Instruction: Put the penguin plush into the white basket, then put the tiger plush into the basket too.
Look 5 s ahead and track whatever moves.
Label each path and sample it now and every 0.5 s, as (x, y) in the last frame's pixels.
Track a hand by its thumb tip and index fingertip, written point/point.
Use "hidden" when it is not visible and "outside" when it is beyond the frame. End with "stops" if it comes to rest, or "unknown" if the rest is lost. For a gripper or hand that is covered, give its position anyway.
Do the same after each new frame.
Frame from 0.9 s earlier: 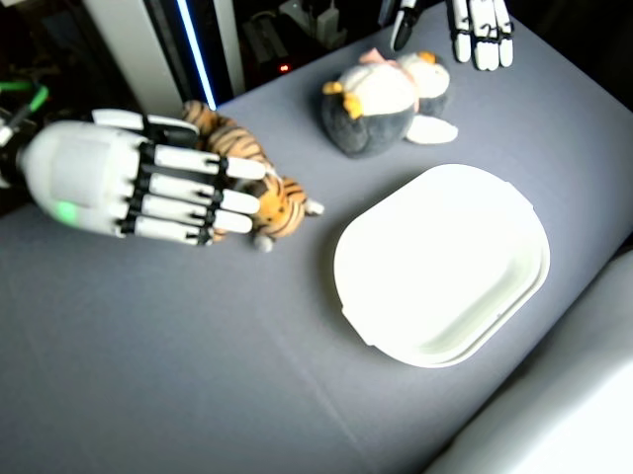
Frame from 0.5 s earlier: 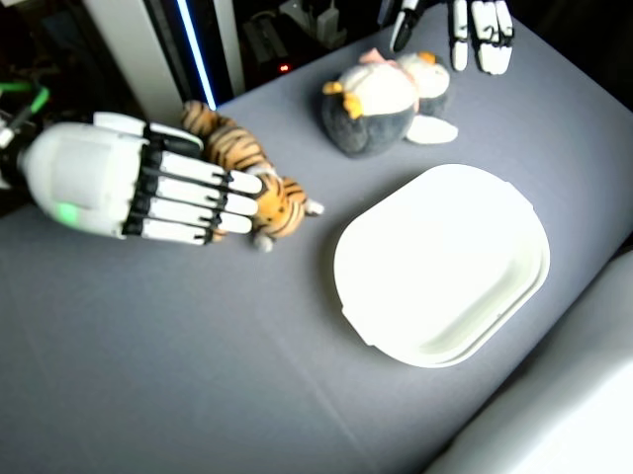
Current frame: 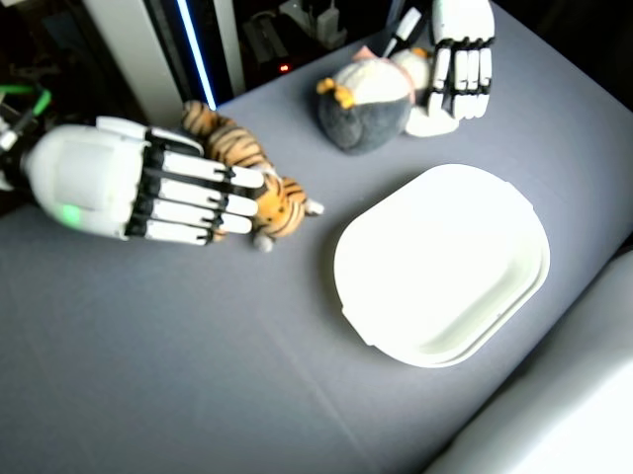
gray and white penguin plush: (383, 99) (389, 91) (464, 116) (491, 152) (489, 199) stops
orange striped tiger plush: (243, 173) (243, 173) (243, 173) (243, 173) (243, 173) (243, 173) (248, 173) (254, 171) (249, 179) (322, 175) (324, 212)
left robot hand: (203, 152)/(263, 180) (203, 151)/(263, 181) (202, 158)/(261, 186) (202, 159)/(261, 186) (198, 128)/(254, 131) (193, 121)/(249, 110) (216, 144)/(262, 142) (231, 148)/(270, 152) (229, 154)/(267, 166) (267, 133)/(296, 111) (361, 183)/(419, 178)
right robot hand: (386, 58)/(433, 115) (408, 51)/(427, 95) (478, 63)/(516, 105) (497, 96)/(559, 152) (464, 103)/(530, 131) (432, 68)/(494, 82) (424, 63)/(485, 76) (424, 64)/(486, 79) (423, 65)/(483, 81) (424, 62)/(490, 80) (435, 68)/(488, 79)

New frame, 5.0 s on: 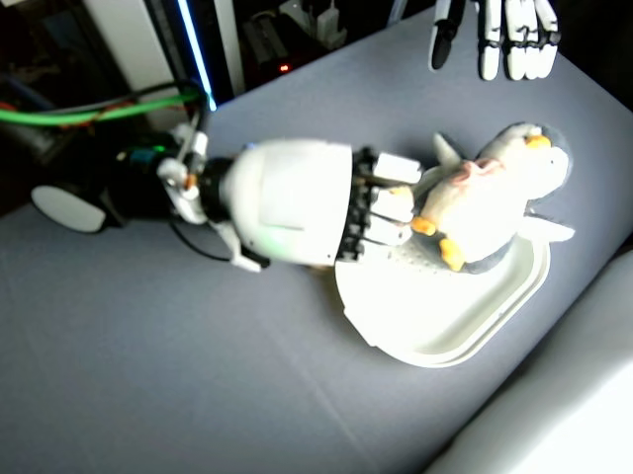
orange striped tiger plush: (324, 212) (324, 212) (324, 212) (324, 212) (324, 212) (324, 212) (325, 200) (389, 245) (403, 265) (400, 276) (397, 287)
left robot hand: (361, 183)/(419, 178) (326, 155)/(391, 150) (292, 126)/(362, 122) (326, 170)/(393, 172) (351, 180)/(403, 185) (363, 183)/(405, 187) (366, 161)/(407, 164) (429, 201)/(485, 197) (412, 186)/(480, 175) (371, 153)/(450, 134) (330, 120)/(419, 93)
right robot hand: (435, 68)/(488, 79) (430, 67)/(488, 79) (425, 65)/(489, 78) (425, 68)/(485, 81) (420, 67)/(480, 83) (417, 69)/(477, 86) (417, 72)/(476, 89) (416, 73)/(475, 91) (417, 68)/(480, 83) (418, 62)/(486, 71) (420, 56)/(492, 60)

